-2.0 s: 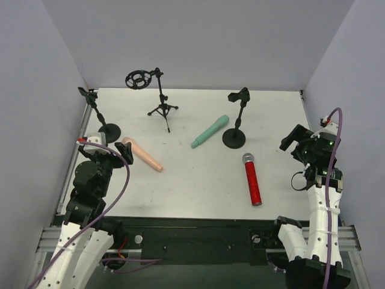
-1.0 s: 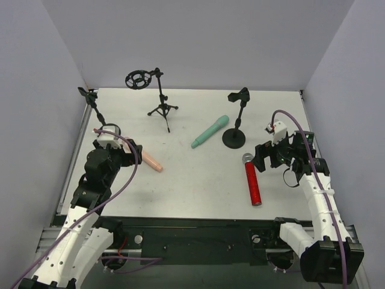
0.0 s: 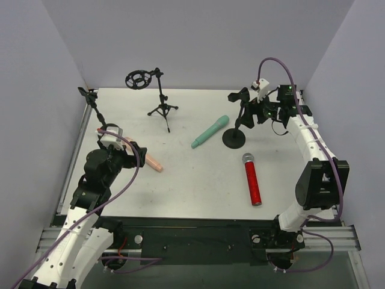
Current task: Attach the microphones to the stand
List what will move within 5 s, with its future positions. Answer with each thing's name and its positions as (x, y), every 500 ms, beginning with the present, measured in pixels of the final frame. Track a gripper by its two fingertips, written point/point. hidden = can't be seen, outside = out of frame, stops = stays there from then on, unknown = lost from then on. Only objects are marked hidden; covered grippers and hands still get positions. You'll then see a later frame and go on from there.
black round-base microphone stand: (237, 119) (239, 117) (244, 116) (246, 118) (237, 131) (225, 147) (224, 155) (229, 164) (231, 167) stops
red microphone with silver head: (252, 179) (252, 179) (252, 179) (252, 179) (256, 180) (260, 182) (258, 182) stops
robot's left gripper: (126, 146)/(146, 148) (127, 147)/(147, 149) (126, 147)/(146, 149) (126, 146)/(146, 148) (126, 146)/(146, 148) (126, 146)/(146, 148) (127, 146)/(146, 149) (134, 145)/(152, 149) (169, 149)/(183, 157) (207, 160)/(217, 176) (233, 156)/(236, 172)
robot's right gripper: (239, 121)/(249, 113) (234, 106)/(242, 102) (235, 101)/(239, 100) (240, 107)/(243, 105) (238, 110)/(239, 110) (213, 131)/(215, 129) (209, 145)/(211, 143) (222, 161)/(227, 148) (238, 173)/(245, 158) (251, 170)/(262, 161) (255, 168)/(268, 163)

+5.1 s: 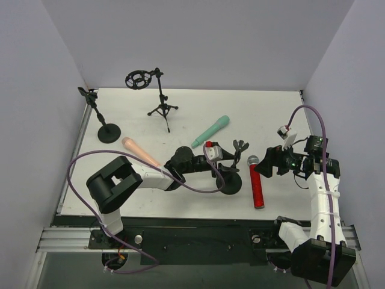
black round-base microphone stand: (233, 169) (224, 165) (207, 157) (202, 153) stops
red microphone with silver head: (256, 182) (256, 182) (256, 182) (256, 182) (256, 182) (256, 182) (256, 182) (256, 182) (257, 182) (255, 173) (253, 160)
robot's left gripper: (237, 157)/(239, 170) (239, 162)/(239, 162) (203, 145)/(204, 146) (199, 144)/(201, 144) (188, 149)/(205, 152) (180, 164)/(197, 173) (173, 173)/(189, 181) (173, 174)/(189, 182) (173, 174)/(189, 181) (170, 169)/(184, 176) (172, 154)/(187, 167)
robot's right gripper: (255, 168)/(268, 163) (254, 168)/(267, 163) (254, 168)/(267, 163) (254, 168)/(267, 163) (256, 168)/(270, 164) (257, 170)/(274, 167) (248, 165)/(264, 164) (248, 168)/(261, 168) (250, 170)/(258, 170) (248, 164)/(255, 164) (251, 147)/(258, 144)

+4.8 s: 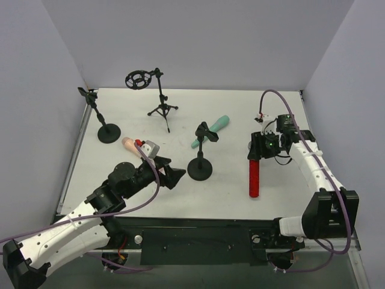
red microphone with silver head: (254, 169) (252, 148) (244, 158) (242, 159) (242, 160) (242, 160) (241, 158) (240, 153) (239, 149) (237, 145) (235, 141)
robot's left gripper: (171, 160)/(185, 170) (175, 145)/(187, 164) (188, 123)/(193, 145) (203, 116)/(203, 138) (207, 121)/(205, 141) (209, 125)/(208, 136) (210, 129)/(212, 140) (199, 127)/(205, 136) (197, 125)/(209, 141) (177, 114)/(190, 132) (191, 124)/(196, 144)
robot's right gripper: (249, 158)/(256, 156) (250, 141)/(256, 136) (242, 152)/(245, 146) (241, 154)/(244, 147) (240, 155)/(243, 148) (240, 155)/(243, 148) (238, 151)/(241, 144) (236, 144)/(239, 137) (237, 145)/(240, 138) (237, 142)/(241, 135) (233, 138)/(235, 130)

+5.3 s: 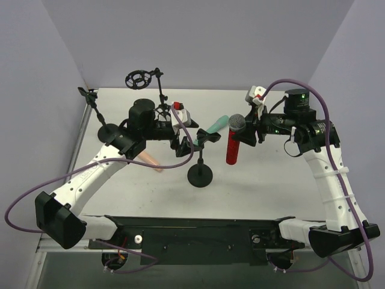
red microphone with silver head: (234, 139) (230, 135) (229, 133) (229, 132) (226, 132) (216, 131) stops
robot's left gripper: (198, 126)/(202, 147) (200, 129)/(204, 143) (198, 128)/(204, 148) (205, 129)/(207, 143) (203, 133)/(205, 139) (202, 135)/(205, 141) (200, 132)/(204, 139) (200, 132)/(207, 141) (200, 132)/(210, 145) (188, 137)/(199, 153) (187, 150)/(197, 164)
robot's right gripper: (232, 136)/(235, 128) (227, 130)/(230, 122) (227, 129)/(230, 122) (227, 128)/(230, 121) (226, 128)/(230, 120) (214, 126)/(217, 118) (211, 119)/(215, 115) (212, 121)/(216, 117) (210, 130)/(218, 121) (219, 136)/(230, 122) (231, 163)/(240, 146)

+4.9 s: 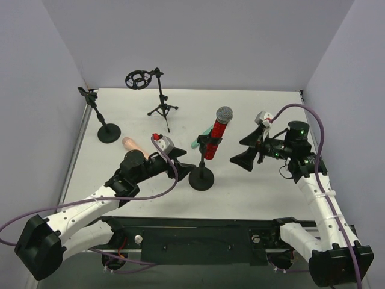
black round-base microphone stand: (203, 163) (203, 163) (204, 162) (214, 151) (232, 132) (252, 111) stops
red microphone with silver head: (217, 133) (217, 133) (218, 132) (230, 119) (249, 98) (267, 79) stops
robot's left gripper: (186, 152)/(196, 165) (198, 148)/(204, 159) (204, 145)/(208, 151) (212, 141)/(214, 144) (238, 111)/(240, 114) (255, 95)/(258, 98) (252, 97)/(260, 107) (235, 106)/(245, 117) (204, 139)/(209, 145) (204, 148)/(204, 148) (168, 144)/(181, 148)
robot's right gripper: (230, 159)/(240, 142) (233, 168)/(240, 148) (234, 168)/(240, 148) (235, 168)/(241, 149) (247, 153)/(259, 139) (260, 142)/(275, 135) (260, 140)/(276, 134) (261, 140)/(276, 134) (231, 148)/(234, 147) (222, 161)/(222, 161) (237, 166)/(245, 155)

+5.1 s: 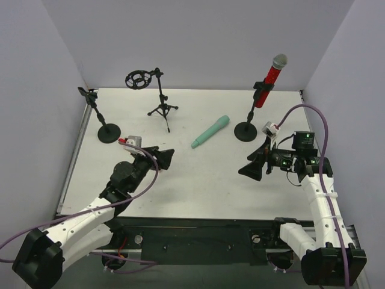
black tripod stand with ring mount: (155, 96) (155, 96) (155, 96) (155, 96) (156, 97) (167, 106) (197, 127) (213, 145) (209, 149) stops
robot's left gripper: (157, 146)/(173, 148) (145, 116)/(162, 118) (156, 101)/(173, 107) (156, 87)/(172, 92) (163, 86)/(163, 86) (168, 94)/(169, 95) (215, 131)/(215, 132) (226, 147)/(227, 149) (220, 148)/(226, 160) (204, 154)/(213, 169) (172, 150)/(186, 154)
robot's right gripper: (239, 170)/(247, 157) (242, 178)/(250, 163) (243, 182)/(250, 165) (243, 184)/(249, 167) (244, 184)/(250, 167) (245, 183)/(252, 166) (254, 174)/(264, 160) (256, 170)/(267, 157) stops

